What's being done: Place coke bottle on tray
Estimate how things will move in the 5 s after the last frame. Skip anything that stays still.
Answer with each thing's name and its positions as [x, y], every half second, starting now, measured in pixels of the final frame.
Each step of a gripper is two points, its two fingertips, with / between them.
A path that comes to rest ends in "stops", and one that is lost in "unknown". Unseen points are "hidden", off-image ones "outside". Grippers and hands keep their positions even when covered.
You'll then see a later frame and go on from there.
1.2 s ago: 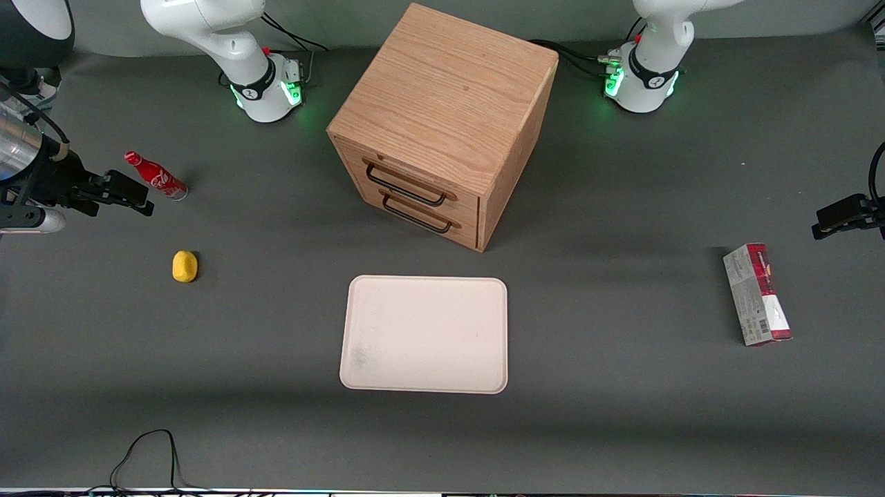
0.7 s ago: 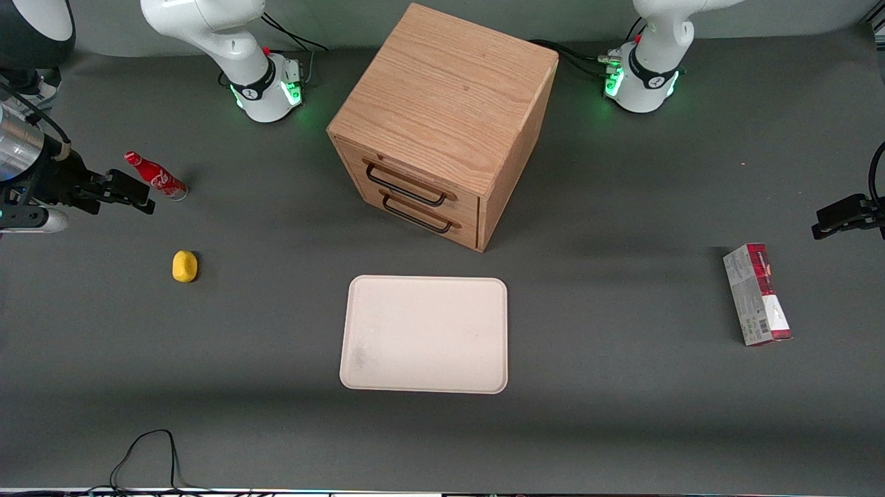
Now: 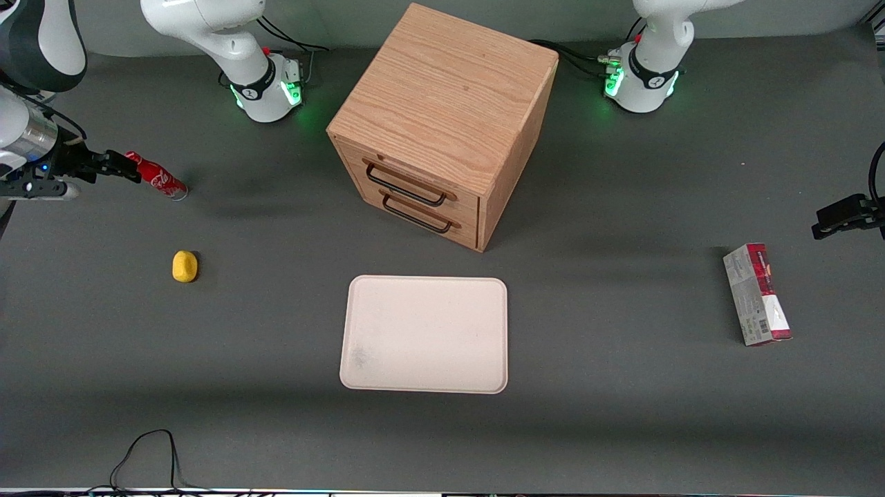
red coke bottle: [159, 177] [159, 177] [159, 177] [159, 177] [156, 179] [131, 197] [106, 222] [114, 253] [221, 294] [300, 333] [359, 363]
gripper: [97, 179]/[138, 179] [109, 171]/[142, 170] [122, 169]/[154, 167] [132, 169]/[153, 167] [136, 170]/[149, 169] [107, 185]/[123, 185] [69, 210]/[89, 209] [70, 243]/[92, 241] [185, 278]/[206, 276] [308, 341]/[326, 340] [342, 353]/[359, 352]

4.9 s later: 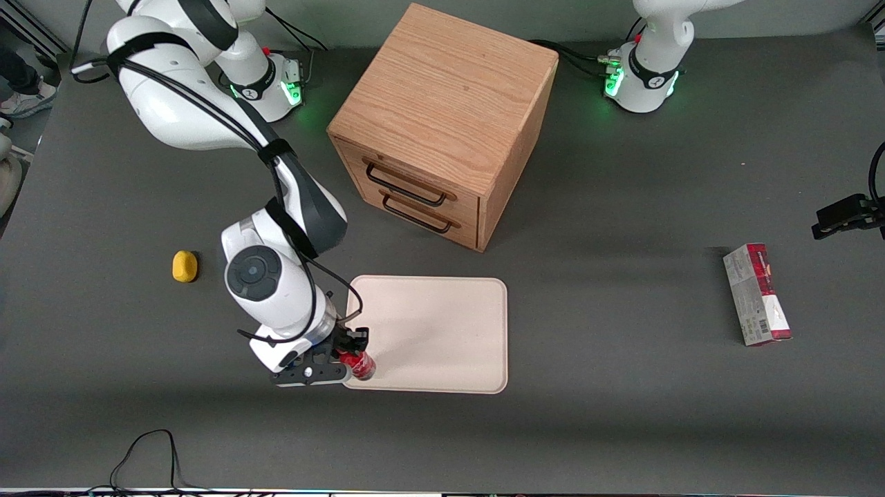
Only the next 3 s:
gripper: [339, 353]/[356, 352] [347, 352]/[364, 351] [331, 355]/[373, 351] [259, 340]/[307, 333] [143, 249]/[194, 244] [130, 212]/[178, 207] [130, 216]/[178, 211]

